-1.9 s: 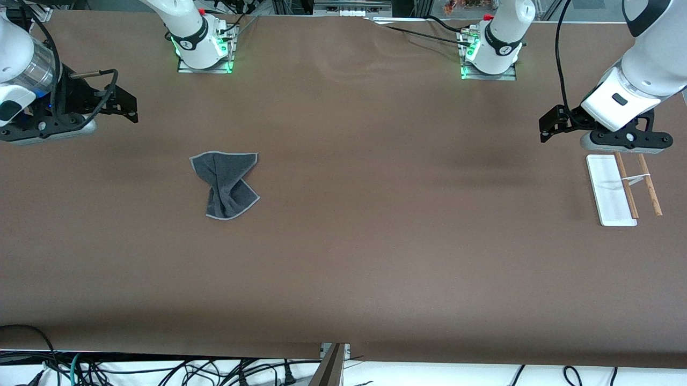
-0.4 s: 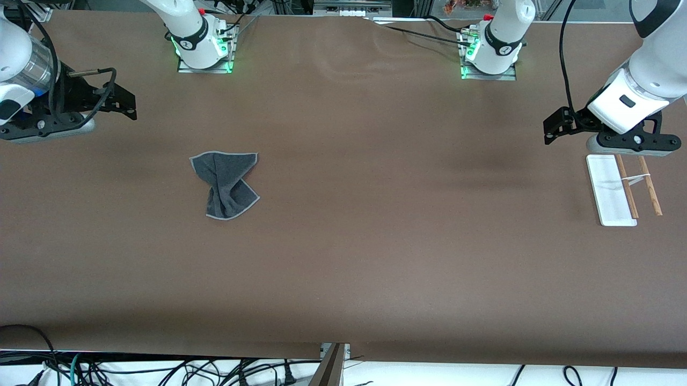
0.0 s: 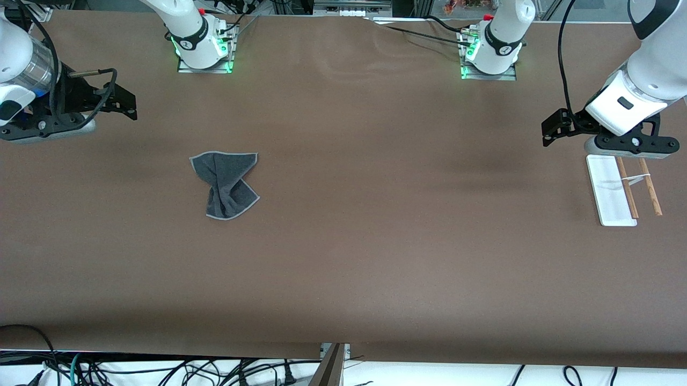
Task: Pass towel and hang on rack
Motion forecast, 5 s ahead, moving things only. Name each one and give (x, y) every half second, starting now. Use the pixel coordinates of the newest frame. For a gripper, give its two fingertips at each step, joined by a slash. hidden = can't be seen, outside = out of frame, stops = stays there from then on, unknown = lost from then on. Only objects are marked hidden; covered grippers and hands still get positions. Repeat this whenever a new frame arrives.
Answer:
robot's right gripper: (91, 123)/(134, 116) (93, 124)/(135, 117) (93, 124)/(135, 117) (93, 124)/(135, 117) (93, 124)/(135, 117) (103, 131)/(143, 124) (143, 153)/(174, 150) (166, 157)/(193, 155) (172, 163)/(196, 162) (174, 164)/(197, 164) (180, 164)/(200, 164)

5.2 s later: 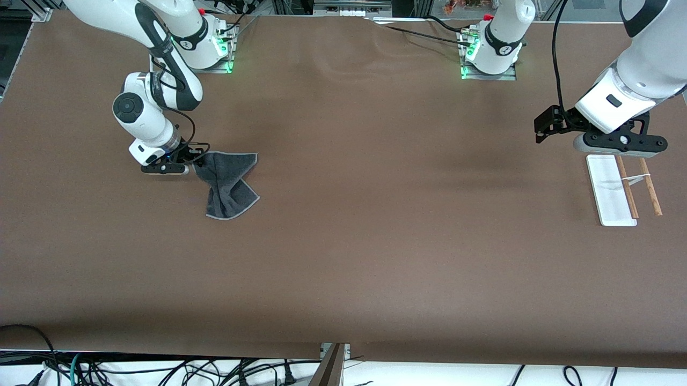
gray towel: (227, 182) (226, 182) (237, 178) (252, 172) (266, 166) (320, 160) (380, 152) (407, 142) (430, 134) stops
robot's left gripper: (539, 139)/(581, 143) (539, 139)/(581, 143) (539, 139)/(581, 143) (539, 139)/(581, 143) (539, 139)/(581, 143) (539, 136)/(579, 141) (506, 139)/(530, 159) (485, 122)/(503, 147) (468, 133)/(474, 166) (455, 155)/(453, 189) (434, 155)/(428, 188)
robot's right gripper: (183, 164)/(199, 164) (192, 165)/(194, 165) (195, 166)/(196, 166) (193, 157)/(194, 157) (242, 145)/(242, 145) (326, 122)/(326, 123) (387, 112)/(387, 113) (434, 99)/(435, 100) (443, 96)/(443, 97) stops

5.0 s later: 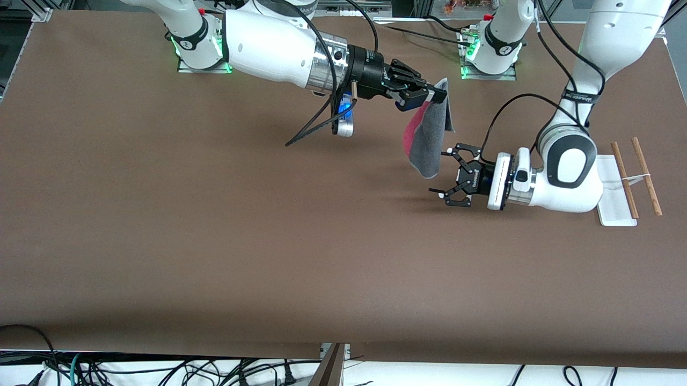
gray towel: (427, 132) (427, 132) (425, 145) (437, 168) (485, 174) (532, 181) (574, 190) (614, 176) (631, 176) (628, 174) (623, 173)
robot's left gripper: (435, 155)/(429, 188) (416, 155)/(413, 166) (414, 159)/(414, 160) (433, 162)/(433, 163) (488, 164)/(488, 165) (550, 168)/(550, 169) (616, 163)/(616, 163) (656, 152)/(656, 153) (682, 153)/(682, 154) (677, 159)/(678, 160) (682, 153)/outside
robot's right gripper: (443, 96)/(444, 96) (443, 98)/(443, 98) (440, 98)/(443, 104) (401, 112)/(408, 140) (318, 119)/(337, 138) (193, 116)/(218, 124) (94, 116)/(132, 117) (88, 124)/(131, 125) (81, 128)/(125, 130) (81, 133)/(125, 135) (92, 139)/(136, 139)

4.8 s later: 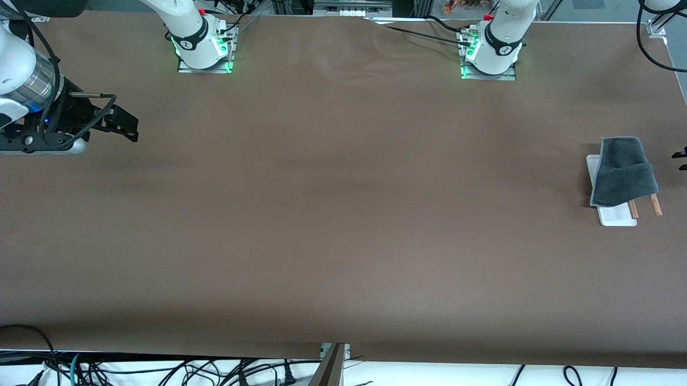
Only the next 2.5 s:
robot's left gripper: (677, 155)/(684, 166) outside outside (598, 155)/(634, 172) (525, 147)/(565, 149) (548, 151)/(590, 153)

